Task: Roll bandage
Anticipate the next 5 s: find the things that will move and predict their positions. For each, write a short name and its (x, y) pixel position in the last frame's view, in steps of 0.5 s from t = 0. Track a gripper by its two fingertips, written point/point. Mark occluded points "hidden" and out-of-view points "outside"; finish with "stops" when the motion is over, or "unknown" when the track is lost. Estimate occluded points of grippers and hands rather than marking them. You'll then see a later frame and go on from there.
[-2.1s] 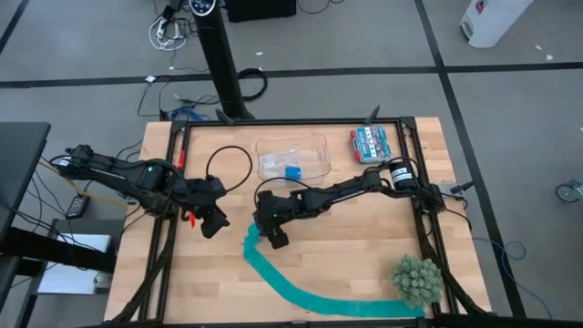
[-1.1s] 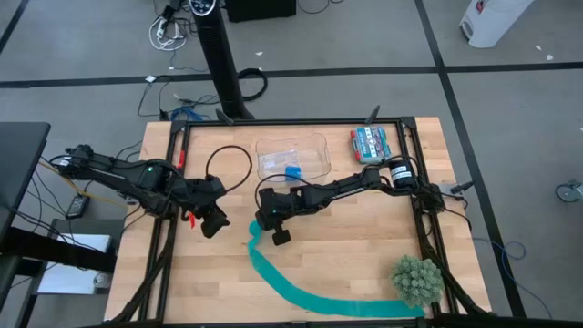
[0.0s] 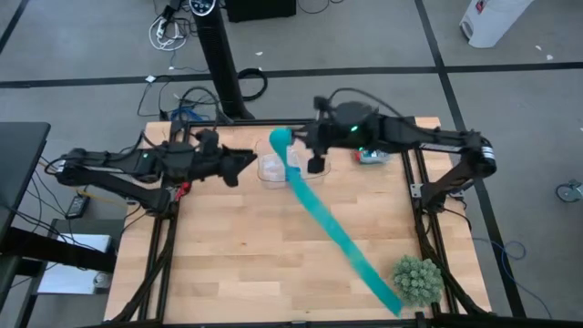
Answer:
teal bandage: (331, 220) (314, 180) (315, 174) (316, 169) (317, 161) (317, 146) (317, 141) (317, 141) (315, 132) (312, 123) (308, 117)
robot's left gripper: (255, 150)/(259, 154) (268, 125)/(270, 129) (287, 135)/(287, 142) (296, 121)/(297, 130) (304, 124)/(304, 134) (312, 128)/(312, 137) (312, 126)/(312, 127) (313, 137)/(313, 137) (311, 134)/(311, 134) (310, 133)/(310, 133) (298, 128)/(298, 129)
robot's right gripper: (288, 131)/(288, 131) (313, 92)/(313, 92) (311, 101)/(311, 101) (318, 98)/(318, 98) (316, 89)/(316, 89) (325, 71)/(325, 71) (327, 68)/(327, 68) (331, 64)/(331, 64) (343, 55)/(343, 55) (342, 43)/(342, 43) (344, 41)/(344, 41)

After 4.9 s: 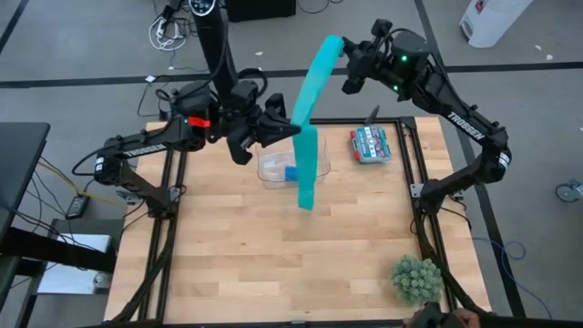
teal bandage: (311, 116) (296, 121) (283, 147) (295, 165) (303, 160) (298, 148) (294, 137) (293, 132) (291, 126) (282, 127) (293, 136)
robot's left gripper: (300, 131)/(300, 131) (282, 113)/(281, 113) (289, 124)/(289, 124) (293, 124)/(293, 124) (298, 115)/(297, 116) (296, 91)/(296, 92) (290, 77)/(290, 77) (289, 73)/(289, 74) (288, 70)/(288, 70) (286, 65)/(285, 66) (293, 88)/(293, 88)
robot's right gripper: (343, 42)/(343, 42) (345, 42)/(345, 42) (341, 49)/(341, 49) (344, 75)/(344, 75) (338, 131)/(337, 125) (333, 145)/(331, 132) (328, 153)/(325, 142) (314, 150)/(314, 139) (310, 145)/(311, 133) (303, 143)/(305, 131) (312, 150)/(312, 139)

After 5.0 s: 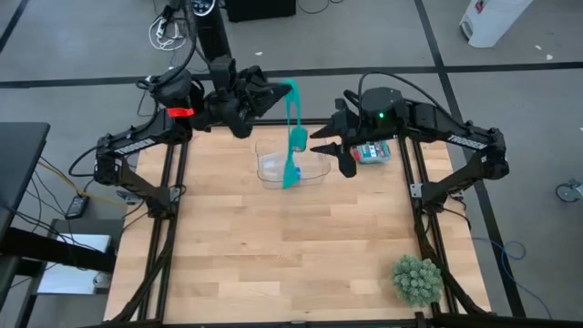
teal bandage: (293, 136) (294, 159) (293, 162) (291, 159) (291, 156) (290, 144) (289, 135) (291, 135) (301, 127) (311, 120) (317, 126)
robot's left gripper: (293, 88)/(293, 88) (295, 113)/(295, 113) (291, 108)/(291, 108) (291, 108)/(291, 108) (292, 105)/(292, 105) (292, 95)/(292, 95) (290, 88)/(290, 89) (289, 92)/(289, 92) (297, 131)/(295, 134) (304, 123)/(299, 137) (310, 123)/(309, 134)
robot's right gripper: (312, 150)/(312, 139) (321, 167)/(316, 157) (317, 170)/(312, 160) (313, 163)/(309, 153) (306, 174)/(301, 164) (300, 163)/(297, 153) (296, 153)/(296, 149) (300, 152)/(300, 152) (307, 134)/(307, 134) (316, 120)/(316, 120) (334, 111)/(334, 111)

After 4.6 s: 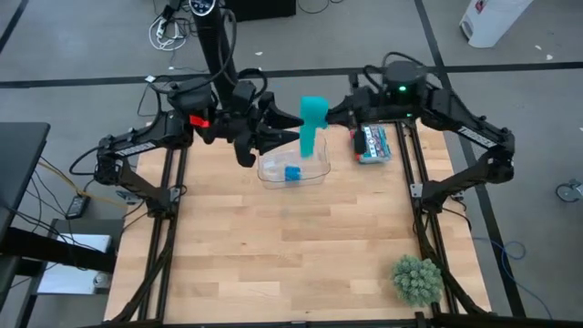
teal bandage: (312, 118) (318, 128) (322, 134) (322, 136) (320, 134) (315, 125) (310, 116) (304, 107) (309, 106) (321, 111) (333, 116)
robot's left gripper: (304, 122)/(300, 135) (313, 124)/(313, 135) (310, 124)/(310, 135) (309, 125)/(310, 136) (309, 119)/(310, 123) (300, 91)/(300, 91) (273, 61)/(273, 61) (273, 81)/(273, 82) (278, 115)/(277, 116) (285, 135)/(285, 136) (307, 137)/(304, 147)
robot's right gripper: (320, 117)/(320, 117) (336, 115)/(336, 115) (348, 129)/(348, 129) (342, 126)/(342, 126) (334, 132)/(334, 132) (335, 138)/(335, 138) (331, 144)/(331, 144) (336, 107)/(336, 107) (353, 58)/(353, 58) (356, 49)/(356, 49) (358, 67)/(358, 67)

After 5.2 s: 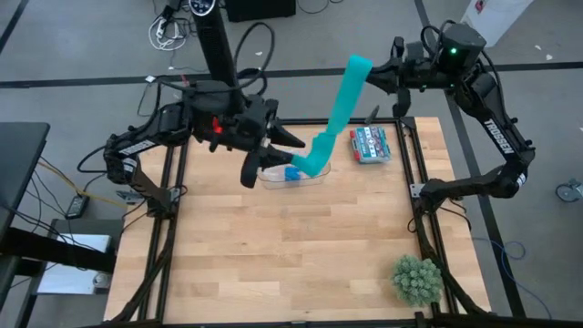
teal bandage: (338, 118) (343, 126) (351, 131) (361, 126) (346, 142) (340, 150) (335, 151) (332, 143) (332, 141) (332, 145) (335, 146)
robot's left gripper: (304, 146)/(301, 159) (295, 153)/(293, 169) (272, 161)/(271, 177) (302, 145)/(305, 160) (315, 135)/(319, 149) (329, 139)/(331, 152) (332, 137)/(333, 144) (325, 137)/(325, 137) (327, 141)/(327, 141) (324, 122)/(324, 123) (325, 111)/(325, 111)
robot's right gripper: (361, 76)/(361, 76) (372, 80)/(372, 80) (381, 89)/(381, 89) (368, 101)/(368, 101) (364, 111)/(364, 111) (348, 117)/(348, 117) (344, 118)/(344, 118) (346, 103)/(346, 103) (345, 95)/(345, 95) (348, 108)/(348, 108) (349, 122)/(349, 122)

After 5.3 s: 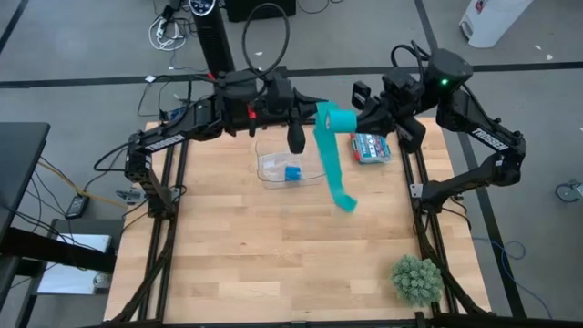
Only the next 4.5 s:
teal bandage: (335, 143) (331, 147) (325, 140) (318, 138) (320, 152) (322, 168) (312, 179) (311, 177) (316, 160) (319, 150)
robot's left gripper: (326, 102)/(327, 103) (322, 94)/(328, 110) (314, 80)/(322, 96) (316, 70)/(323, 86) (319, 92)/(325, 112) (319, 124)/(322, 143) (317, 153)/(317, 171) (313, 155)/(315, 173) (301, 157)/(307, 171) (307, 156)/(314, 168)
robot's right gripper: (349, 130)/(349, 130) (343, 144)/(343, 144) (342, 151)/(342, 151) (335, 161)/(335, 161) (334, 162)/(334, 162) (342, 170)/(342, 170) (329, 167)/(329, 167) (323, 139)/(323, 139) (338, 124)/(338, 124) (339, 128)/(339, 128)

